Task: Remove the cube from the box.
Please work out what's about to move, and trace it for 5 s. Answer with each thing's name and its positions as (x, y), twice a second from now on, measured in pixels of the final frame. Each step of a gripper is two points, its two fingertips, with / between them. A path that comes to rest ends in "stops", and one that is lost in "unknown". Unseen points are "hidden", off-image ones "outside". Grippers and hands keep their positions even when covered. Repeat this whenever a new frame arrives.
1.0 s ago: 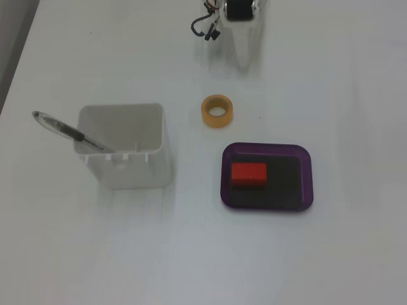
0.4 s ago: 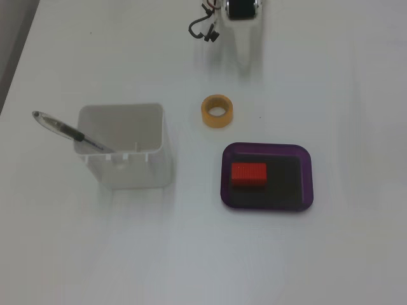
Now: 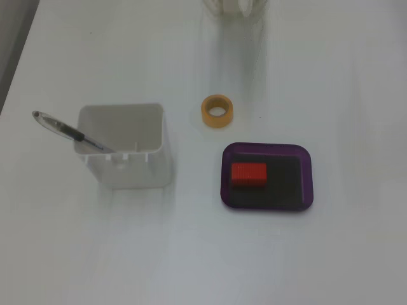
red block: (249, 174) (249, 174) (249, 174) (249, 174) (249, 174) (264, 158) (279, 114) (279, 116) (279, 122) (277, 129) (277, 131)
gripper: (249, 34)/(249, 34) (289, 104)/(294, 119) (254, 160)/(251, 184) (244, 165)/(239, 189) (245, 167)/(242, 183) (249, 168)/(249, 173) (281, 112)/(281, 116) (274, 112)/(274, 117) (274, 119)/(275, 124) (283, 78)/(286, 92) (276, 11)/(279, 16)

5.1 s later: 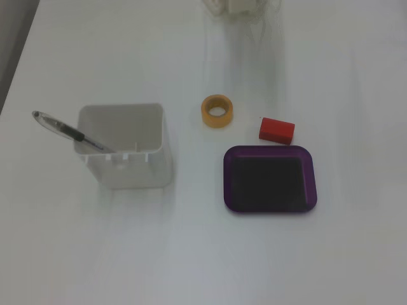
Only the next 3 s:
gripper: (274, 13)/(276, 16) (263, 51)/(264, 53) (245, 65)/(245, 71) (245, 65)/(244, 65) stops

